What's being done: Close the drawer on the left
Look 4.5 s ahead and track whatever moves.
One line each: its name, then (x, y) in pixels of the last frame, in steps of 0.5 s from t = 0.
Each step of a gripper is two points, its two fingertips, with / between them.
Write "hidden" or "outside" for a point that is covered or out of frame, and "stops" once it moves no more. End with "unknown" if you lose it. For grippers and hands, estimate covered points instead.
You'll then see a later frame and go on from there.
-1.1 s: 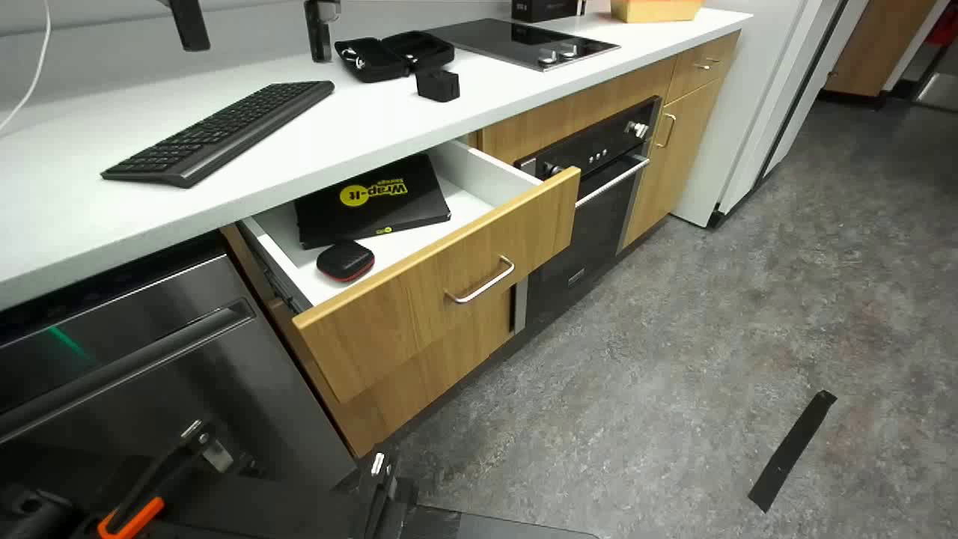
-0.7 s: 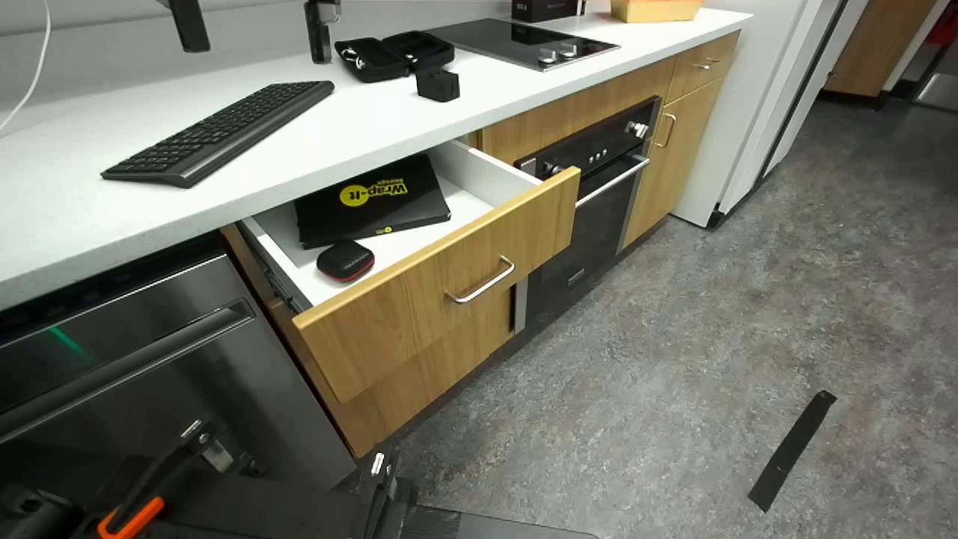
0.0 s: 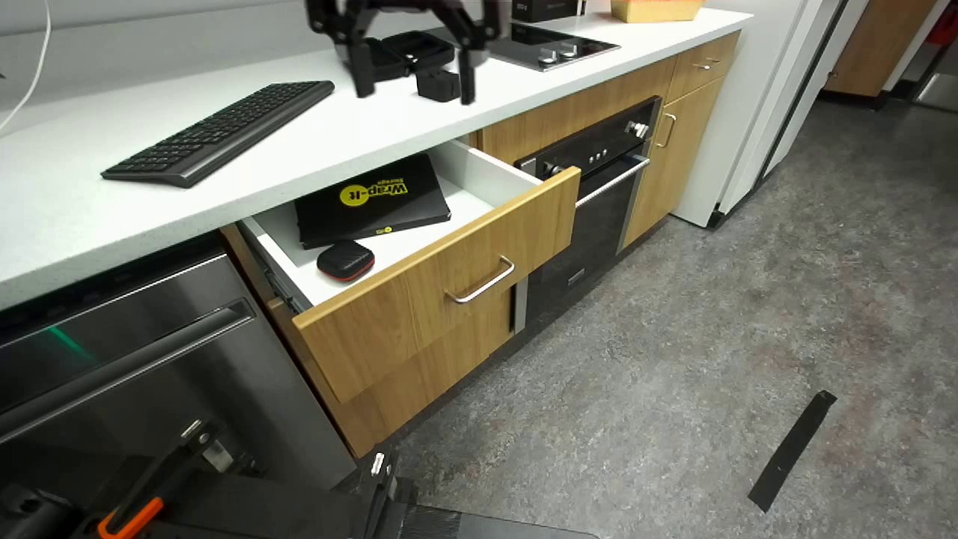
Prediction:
wooden drawer with metal handle: (416, 255) (416, 255) (416, 255) (416, 255) (416, 255) (412, 252) (392, 240) (372, 227) (367, 225) (364, 223)
black two-finger gripper: (365, 94)/(467, 102) (501, 213)/(589, 234) (510, 237)/(593, 259) (536, 259)/(610, 286) (557, 295)/(615, 326) (534, 287)/(582, 319) (500, 262)/(542, 292) (469, 239)/(508, 269) (466, 238)/(504, 267) (463, 238)/(500, 266)

